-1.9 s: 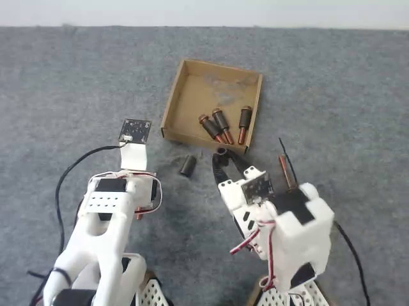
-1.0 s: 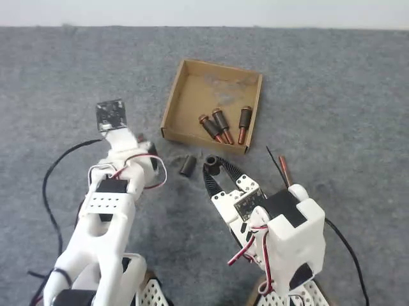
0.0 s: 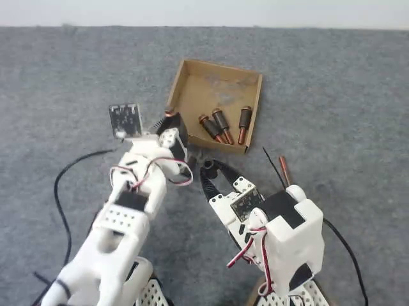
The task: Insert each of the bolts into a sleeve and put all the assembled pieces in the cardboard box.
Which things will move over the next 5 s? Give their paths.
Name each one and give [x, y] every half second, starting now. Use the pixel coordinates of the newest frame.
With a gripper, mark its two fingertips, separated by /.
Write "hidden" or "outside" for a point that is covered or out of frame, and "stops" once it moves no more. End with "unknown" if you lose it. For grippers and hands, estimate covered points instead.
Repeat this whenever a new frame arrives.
copper bolt: [178, 129] [184, 139] [189, 149] [193, 157] [195, 162] [196, 170] [197, 173] [201, 177] [203, 177] stops
black sleeve: [210, 169] [208, 172] [205, 175] [203, 177] [203, 177] [201, 178] [200, 179] [202, 178] [203, 177] stops
left gripper: [166, 119]/[176, 115] [172, 129]/[182, 127] [177, 139]/[188, 139] [182, 146]/[192, 148] [184, 152]/[194, 153] [185, 161]/[196, 162] [185, 165]/[196, 166] [190, 169]/[202, 171] [187, 167]/[202, 168] [181, 163]/[201, 163] [172, 159]/[192, 158]
right gripper: [203, 170]/[216, 163] [200, 173]/[213, 166] [198, 177]/[210, 168] [196, 179]/[208, 170] [196, 179]/[207, 170] [194, 180]/[206, 171] [194, 181]/[204, 171] [195, 179]/[207, 169] stops

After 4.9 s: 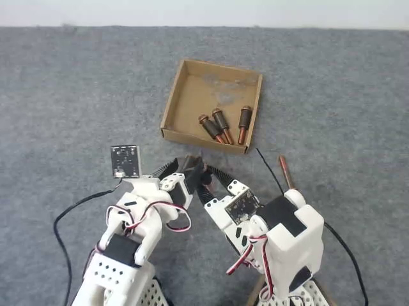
copper bolt: [205, 177] [204, 177] [208, 174] [211, 172] [213, 170] [218, 152] [225, 122] [227, 107] [230, 114] [232, 121] [233, 124]
black sleeve: [205, 176] [204, 176] [208, 173] [210, 171] [212, 169] [217, 151] [225, 121] [227, 105] [229, 110] hidden hidden
left gripper: [176, 159]/[200, 158] [155, 157]/[160, 156] [135, 185]/[141, 185] [126, 180]/[131, 180] [123, 175]/[128, 174] [122, 172]/[128, 171] stops
right gripper: [197, 177]/[209, 168] [197, 177]/[208, 168] [201, 175]/[213, 166] [203, 172]/[215, 164] [205, 170]/[218, 162] [210, 151]/[223, 145] [218, 121]/[231, 117] [219, 106]/[233, 102] [222, 112]/[235, 108] [223, 119]/[238, 114] [222, 123]/[240, 118]

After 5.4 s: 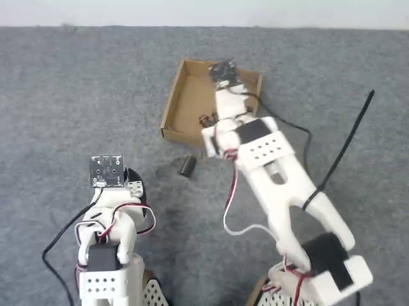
black sleeve: [188, 166] [188, 166] [188, 166] hidden hidden [191, 168] [194, 171] [238, 179] [278, 191] [312, 201] [345, 212]
right gripper: [220, 132]/[238, 127] [205, 161]/[223, 156] [197, 163]/[215, 159] [189, 164]/[207, 163] [181, 166]/[199, 166] [185, 166]/[197, 168] [188, 169]/[200, 169] [232, 176]/[245, 176] [272, 188]/[285, 189] [307, 196]/[319, 201] [342, 206]/[351, 214]

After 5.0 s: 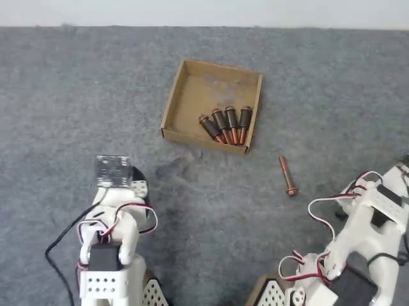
black sleeve: [345, 212] [348, 211] [350, 210] [353, 209] [353, 209] [353, 209] [353, 209] [352, 209] [351, 209] [350, 208] [349, 206]
copper bolt: [288, 176] [288, 176] [288, 176] [288, 176] [288, 176] [288, 176] [288, 176] [288, 176] [281, 178] [268, 184] [263, 185]
left gripper: [128, 167]/[134, 166] [168, 163]/[173, 164] [208, 159]/[213, 161] [248, 155]/[253, 159] [265, 178]/[270, 186] [270, 178]/[284, 188] [265, 171]/[284, 171] [270, 174]/[288, 174] [273, 174]/[285, 175] [267, 176]/[276, 179] [251, 174]/[259, 179]
right gripper: [342, 206]/[351, 214] [344, 205]/[354, 213] [347, 204]/[356, 213] [350, 203]/[359, 212] [350, 203]/[359, 212] [350, 203]/[359, 212] [350, 203]/[359, 212] [349, 203]/[358, 212] [348, 203]/[357, 212] [347, 201]/[356, 210] [346, 200]/[356, 209]

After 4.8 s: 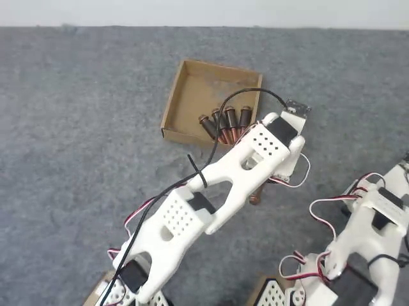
copper bolt: [263, 185] hidden hidden hidden hidden hidden hidden [202, 215] [202, 215] hidden hidden
left gripper: [263, 175]/[271, 179] [235, 173]/[241, 178] [208, 176]/[212, 182] [191, 196]/[192, 204] [190, 206]/[192, 214] [189, 215]/[192, 223] [189, 216]/[193, 223] [189, 214]/[195, 222] [187, 212]/[195, 223] [186, 215]/[192, 228] [186, 218]/[189, 233]

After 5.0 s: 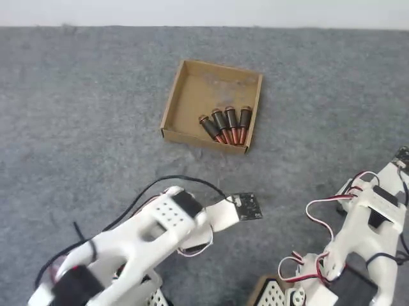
copper bolt: hidden [201, 212] [199, 201] [196, 194] [196, 194] [197, 192] [201, 187] [205, 183] stops
left gripper: [186, 218]/[189, 233] [183, 209]/[192, 222] [180, 194]/[192, 206] [169, 187]/[186, 190] [173, 192]/[189, 194] [177, 192]/[192, 193] [182, 184]/[197, 183] [186, 177]/[201, 174] [189, 177]/[204, 172] [195, 179]/[209, 175] [199, 180]/[209, 178]

